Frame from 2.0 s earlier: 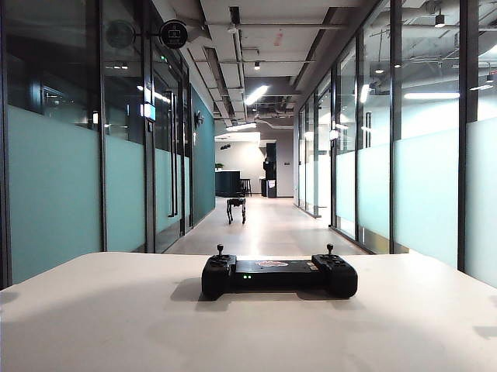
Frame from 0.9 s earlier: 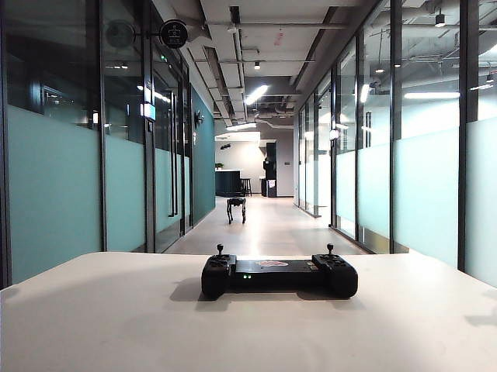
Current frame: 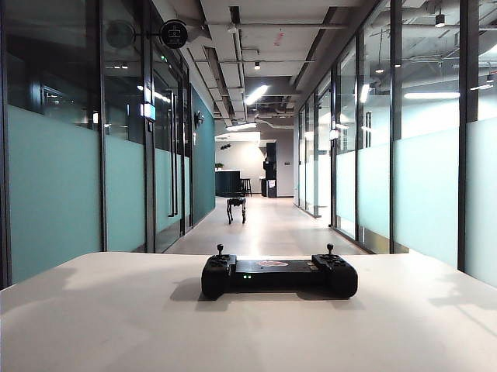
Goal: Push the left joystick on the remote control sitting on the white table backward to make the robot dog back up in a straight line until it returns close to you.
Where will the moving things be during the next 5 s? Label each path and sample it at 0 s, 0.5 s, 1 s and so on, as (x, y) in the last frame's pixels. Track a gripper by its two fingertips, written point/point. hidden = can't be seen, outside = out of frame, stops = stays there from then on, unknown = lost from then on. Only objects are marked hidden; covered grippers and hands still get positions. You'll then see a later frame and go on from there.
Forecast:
robot's left gripper: outside (60, 91)/(60, 91) (116, 116)/(116, 116) (131, 129)/(131, 129) (151, 150)/(151, 150) (175, 166)/(175, 166) stops
robot's right gripper: outside (482, 63)/(483, 63) (416, 119)/(417, 119) (393, 157)/(394, 157) (369, 212)/(370, 212) (337, 246)/(377, 250) (321, 248)/(365, 253) (311, 257)/(353, 261) (318, 270)/(360, 274) (315, 279)/(357, 283) (316, 274)/(346, 277)

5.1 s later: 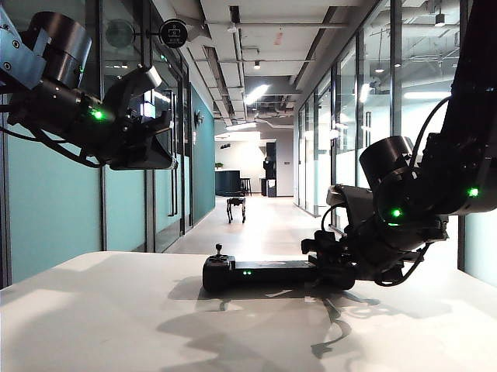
black remote control: (279, 273) (271, 275) (263, 276) (278, 273) (285, 271) stops
robot's left gripper: (176, 166)/(176, 166) (176, 166)/(176, 166) (178, 166)/(178, 166) (191, 202)/(191, 202) (217, 219)/(217, 219) (232, 237)/(232, 237) (235, 241)/(235, 241) (233, 248)/(233, 248) (237, 244)/(237, 244) stops
robot's right gripper: (317, 274)/(346, 277) (311, 276)/(336, 278) (308, 277)/(333, 278) (322, 274)/(348, 275) (328, 273)/(355, 273) stops

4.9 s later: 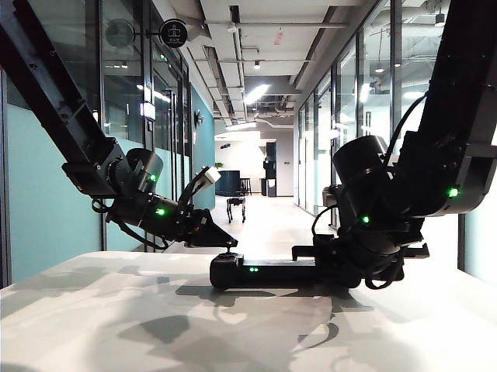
black robot dog: (236, 208) (235, 208) (233, 210) (232, 211) (231, 214) (229, 217) (228, 220) (227, 223) (226, 227) (225, 231) (224, 236)

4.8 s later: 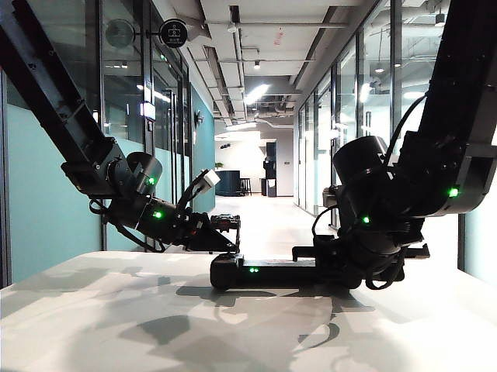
black robot dog: (224, 234) (223, 239) (221, 245) (220, 252) (219, 260) stops
robot's left gripper: (237, 249)/(237, 249) (237, 249)/(237, 249) (237, 249)/(237, 249) (237, 249)/(237, 249) (236, 250)/(236, 250) (206, 215)/(206, 215) (191, 165)/(191, 165) (187, 130)/(187, 130) (168, 106)/(168, 106) (150, 52)/(150, 52) (126, 32)/(126, 32)
robot's right gripper: (329, 275)/(355, 275) (330, 275)/(356, 275) (330, 275)/(356, 275) (330, 275)/(356, 275) (330, 275)/(356, 275) (330, 274)/(356, 275) (327, 275)/(356, 275) (323, 274)/(362, 273) (343, 238)/(369, 237) (377, 205)/(378, 205) (400, 161)/(401, 161)

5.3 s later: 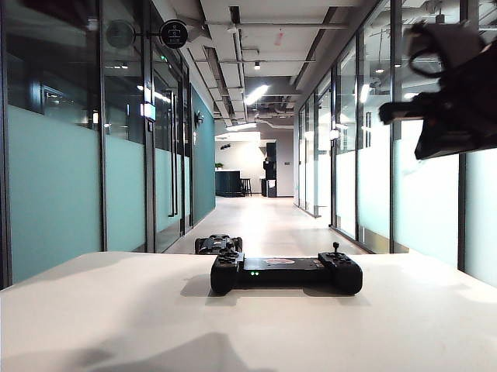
robot's left gripper: (88, 25)/(88, 25) (29, 28)/(29, 28) outside outside stops
robot's right gripper: (418, 155)/(419, 155) (433, 142)/(435, 142) (428, 137)/(429, 137) (442, 130)/(443, 130) (466, 129)/(468, 129) (495, 147)/(495, 147) outside outside outside outside outside

